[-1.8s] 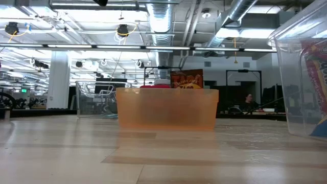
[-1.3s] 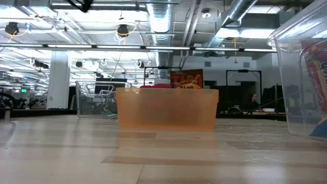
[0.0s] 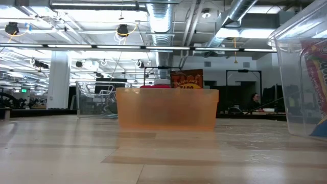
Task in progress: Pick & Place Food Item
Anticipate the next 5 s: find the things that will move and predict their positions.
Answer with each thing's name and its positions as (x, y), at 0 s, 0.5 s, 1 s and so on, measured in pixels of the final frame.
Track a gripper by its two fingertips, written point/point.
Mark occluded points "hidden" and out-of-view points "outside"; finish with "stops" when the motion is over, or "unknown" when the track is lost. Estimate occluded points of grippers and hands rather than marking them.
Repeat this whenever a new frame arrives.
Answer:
black serving spoon with teal handle: hidden hidden hidden hidden hidden hidden (6, 131) (47, 118) stops
robot's left gripper: outside outside outside outside outside outside (32, 123)/(32, 123) (84, 109)/(84, 109) (88, 109)/(87, 109) (87, 110)/(82, 110) (63, 114)/(57, 113)

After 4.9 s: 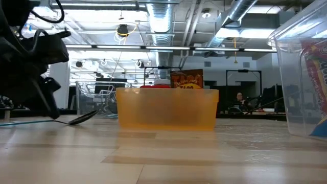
black serving spoon with teal handle: (48, 120) (48, 120) (49, 120) (52, 111) (59, 95) (77, 59) (102, 49) (123, 48) (125, 66) (118, 88) (115, 95)
robot's left gripper: (58, 117)/(49, 114) (59, 117)/(53, 117) (59, 126)/(56, 127) (59, 127)/(58, 127) (75, 95)/(75, 95) (95, 54)/(95, 54) (117, 41)/(117, 41) (131, 36)/(132, 36) (137, 74)/(137, 74) (128, 85)/(128, 85) (125, 91)/(125, 91)
robot's right gripper: outside outside outside outside outside outside/(233, 0) outside/(232, 2) (232, 1)/(230, 5) stops

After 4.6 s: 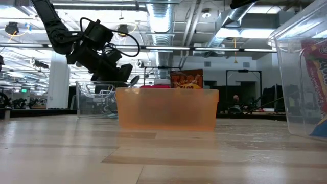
black serving spoon with teal handle: (117, 92) (114, 95) (111, 99) (111, 99) (111, 103) (110, 106) stops
robot's left gripper: (127, 87)/(127, 87) (124, 91)/(124, 91) (120, 96)/(120, 97) (120, 96)/(120, 96) (120, 96)/(121, 96) (121, 93)/(124, 93) (134, 54)/(135, 53) (116, 36)/(116, 36) (102, 31)/(102, 31) (93, 39)/(93, 39) (88, 49)/(88, 49)

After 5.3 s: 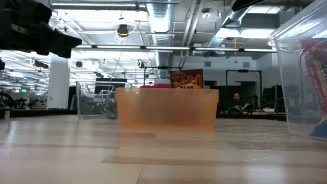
robot's right gripper: (235, 6)/(233, 9) (220, 8)/(221, 10) (170, 7)/(169, 12) (172, 12)/(170, 19) (191, 3)/(188, 9) (249, 16)/(243, 22) (252, 42)/(249, 46) (253, 48)/(249, 53) (260, 47)/(253, 52) stops

